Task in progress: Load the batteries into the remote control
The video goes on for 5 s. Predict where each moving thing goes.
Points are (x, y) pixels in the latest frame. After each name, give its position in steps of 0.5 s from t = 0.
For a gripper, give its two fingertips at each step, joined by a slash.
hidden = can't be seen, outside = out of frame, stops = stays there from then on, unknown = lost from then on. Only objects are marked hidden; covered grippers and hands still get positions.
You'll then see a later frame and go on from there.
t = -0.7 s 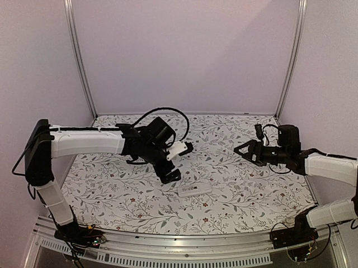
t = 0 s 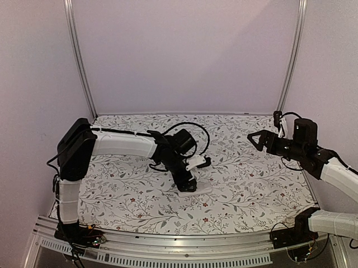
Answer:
white remote control: (195, 189) (201, 173) (207, 157) (212, 142) (208, 143) (203, 146) (201, 162) (203, 175) (205, 179) stops
left gripper: (196, 189)/(185, 191) (199, 174)/(193, 179) (203, 158)/(201, 166) (206, 143)/(209, 155) (202, 139)/(205, 152) (193, 134)/(197, 149) (171, 134)/(163, 149) (162, 137)/(151, 153) (161, 139)/(150, 156) (161, 140)/(150, 156) (163, 144)/(154, 158)
right gripper: (247, 136)/(259, 150) (239, 131)/(248, 143) (231, 126)/(237, 136) (223, 121)/(226, 130) (212, 122)/(214, 130) (202, 125)/(203, 130) (192, 148)/(200, 150) (189, 169)/(198, 167) (190, 177)/(199, 173) (186, 180)/(197, 174) (212, 164)/(218, 162)

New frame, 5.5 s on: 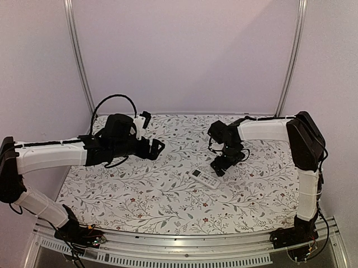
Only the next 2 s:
white remote control: (205, 179) (201, 181) (201, 180) (198, 178) (197, 178)
left gripper: (165, 145)/(156, 159) (166, 143)/(156, 157) (166, 145)/(156, 158) (166, 145)/(156, 158) (164, 135)/(156, 145)
right gripper: (218, 175)/(224, 174) (206, 190)/(213, 189) (206, 188)/(214, 187) (206, 180)/(213, 179) (220, 167)/(227, 167)

